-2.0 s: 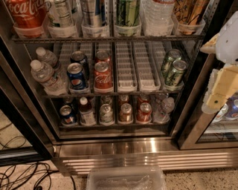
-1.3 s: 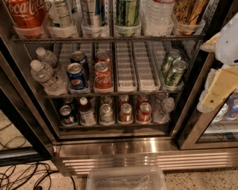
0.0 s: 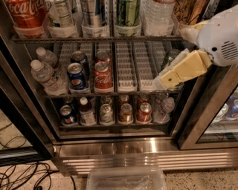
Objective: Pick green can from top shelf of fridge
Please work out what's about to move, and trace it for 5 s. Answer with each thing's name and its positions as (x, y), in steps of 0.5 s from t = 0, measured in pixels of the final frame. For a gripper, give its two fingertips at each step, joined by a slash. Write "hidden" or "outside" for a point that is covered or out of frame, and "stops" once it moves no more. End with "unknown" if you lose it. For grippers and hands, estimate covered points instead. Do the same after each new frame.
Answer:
robot gripper with yellow fingers: (155, 85)/(180, 32) (150, 86)/(177, 32) (133, 89)/(167, 34) (113, 86)/(162, 35) (104, 75)/(162, 30) (100, 61)/(165, 22) (97, 47)/(167, 14) (96, 37)/(161, 8) (98, 27)/(148, 5) (100, 25)/(146, 6) (101, 23)/(144, 7)

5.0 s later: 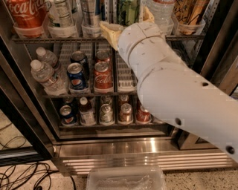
green can: (128, 14) (128, 14) (128, 14) (128, 14) (128, 14) (128, 14) (127, 14) (127, 13) (127, 10) (130, 8) (132, 6)
robot gripper with yellow fingers: (101, 23)/(144, 7) (100, 20)/(144, 4) (102, 17)/(146, 3) (104, 15)/(147, 2) (105, 11)/(145, 0) (108, 11)/(144, 0) (111, 10)/(142, 0) (111, 9)/(142, 0) (111, 7)/(142, 0) (115, 4)/(142, 0) (120, 1)/(143, 0)

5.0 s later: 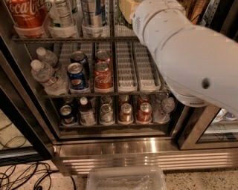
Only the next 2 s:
green can: (132, 6) (134, 10) (128, 16) (128, 20) (125, 30)
robot gripper with yellow fingers: (120, 1)/(143, 0) (120, 4)/(144, 1) (113, 8)/(139, 2) (111, 12)/(139, 5) (106, 25)/(137, 16)

